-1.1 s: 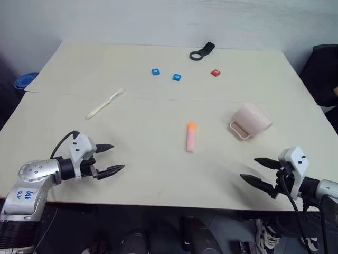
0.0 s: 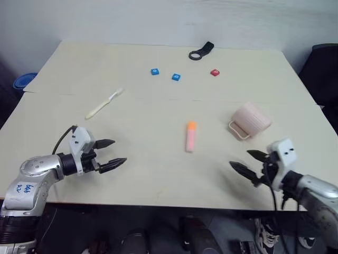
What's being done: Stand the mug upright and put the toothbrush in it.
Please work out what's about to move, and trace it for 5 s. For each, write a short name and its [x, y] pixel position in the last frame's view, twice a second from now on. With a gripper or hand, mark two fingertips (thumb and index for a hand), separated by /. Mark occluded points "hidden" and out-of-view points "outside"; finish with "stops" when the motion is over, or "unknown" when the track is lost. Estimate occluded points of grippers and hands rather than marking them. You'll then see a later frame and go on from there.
pink highlighter with orange cap: [191, 137] [188, 136] [186, 134] [246, 139] [323, 151] [313, 163] [313, 163] [310, 161] [307, 159] [311, 161] [312, 162]
pink mug: [250, 121] [250, 121] [250, 121] [250, 121] [250, 121] [250, 121] [250, 121] [233, 117] [201, 114] [188, 121] [187, 121]
white toothbrush: [105, 104] [105, 104] [105, 104] [105, 104] [105, 104] [105, 104] [105, 104] [100, 105] [95, 106] [99, 105] [100, 104]
left gripper: [127, 159]/[116, 141] [124, 156]/[114, 135] [124, 154]/[114, 132] [146, 150]/[136, 129] [171, 146]/[164, 124] [166, 144]/[157, 122] [162, 144]/[151, 122] [158, 142]/[147, 119] [154, 139]/[142, 116] [142, 133]/[130, 111] [120, 122]/[106, 106]
right gripper: [229, 161]/[247, 151] [182, 146]/[202, 141] [180, 142]/[192, 139] [243, 148]/[251, 146] [307, 154]/[320, 152] [251, 144]/[271, 140] [231, 133]/[246, 130] [216, 123]/[222, 121] [184, 120]/[193, 117] [176, 139]/[189, 134] [194, 151]/[202, 134]
human hand: outside [324, 216]/[332, 222] [327, 216]/[333, 222] outside outside outside outside [327, 212]/[331, 218] [320, 210]/[325, 216] [321, 213]/[326, 218] outside

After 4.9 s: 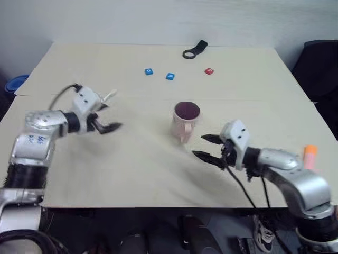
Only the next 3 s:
pink highlighter with orange cap: [311, 161] [320, 169] [315, 166] [315, 166] [319, 169] [317, 166] [317, 166]
pink mug: [186, 121] [193, 122] stops
white toothbrush: [99, 105] [106, 101] [105, 102] [105, 103] [130, 80] [219, 65] [212, 68]
left gripper: [123, 124]/[109, 106] [112, 115]/[95, 104] [109, 112]/[95, 105] [102, 111]/[98, 108] [127, 94]/[125, 91] [209, 87]/[204, 83] [204, 89]/[199, 85]
right gripper: [192, 151]/[201, 137] [201, 150]/[208, 123] [205, 143]/[216, 117] [207, 139]/[219, 114] [213, 139]/[225, 115] [242, 134]/[259, 115] [250, 133]/[268, 115]

